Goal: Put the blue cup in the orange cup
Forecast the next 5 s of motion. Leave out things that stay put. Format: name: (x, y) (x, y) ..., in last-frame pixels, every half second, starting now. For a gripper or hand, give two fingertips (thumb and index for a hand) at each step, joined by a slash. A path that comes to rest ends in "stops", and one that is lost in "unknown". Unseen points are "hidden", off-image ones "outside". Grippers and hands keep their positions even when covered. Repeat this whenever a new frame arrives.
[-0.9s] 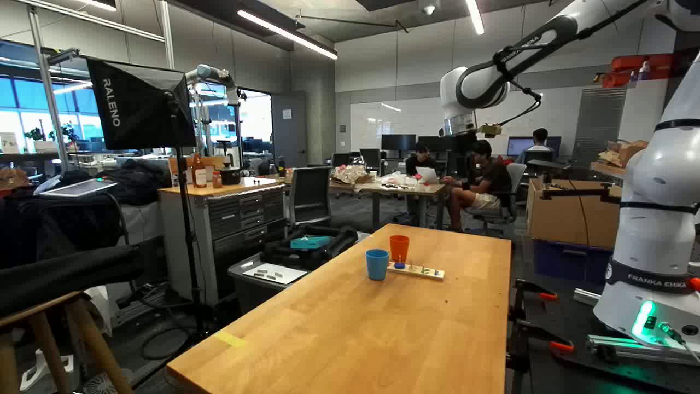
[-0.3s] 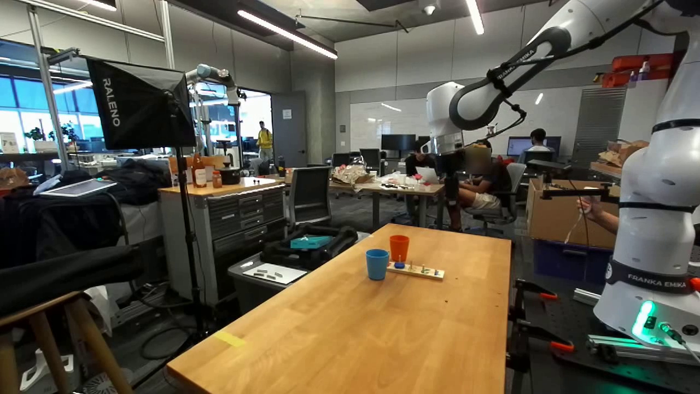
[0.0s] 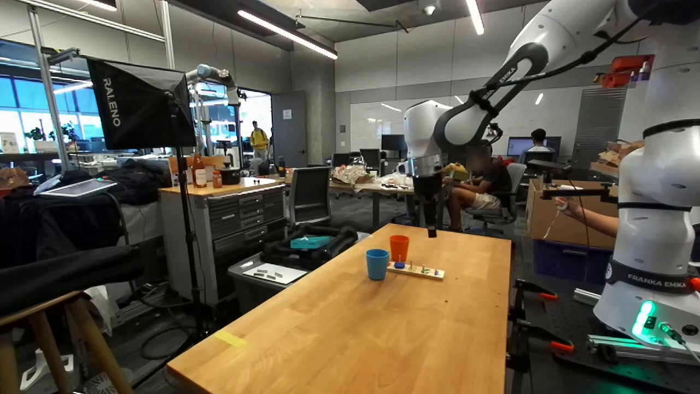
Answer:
blue cup: (377, 264) (377, 264) (377, 264) (379, 264) (380, 264) (381, 261) (378, 248) (383, 229) (398, 216) (402, 221) (401, 225)
human hand: (560, 198)/(555, 204) (551, 199)/(545, 204) (548, 205)/(542, 210) (552, 209)/(546, 214) (557, 212)/(550, 217) (562, 214)/(555, 218) (573, 203)/(567, 208) (584, 203)/(579, 208) (586, 211)/(580, 216) (577, 212)/(571, 217) (576, 211)/(569, 217)
gripper: (432, 225)/(433, 237) (391, 239)/(387, 253) (375, 242)/(369, 255) (375, 255)/(369, 270) (377, 264)/(374, 273) (382, 269)/(382, 270) (380, 264)/(380, 264) (376, 230)/(376, 230) (398, 219)/(398, 220) (401, 227)/(401, 228) (399, 231)/(398, 232)

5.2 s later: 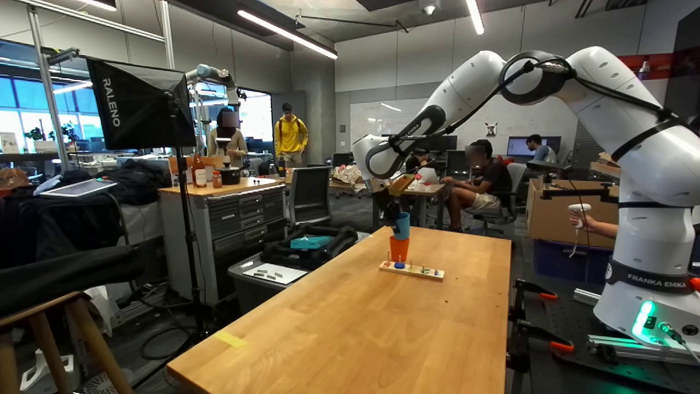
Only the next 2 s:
blue cup: (400, 227) (401, 229) (397, 223) (397, 230) (399, 241)

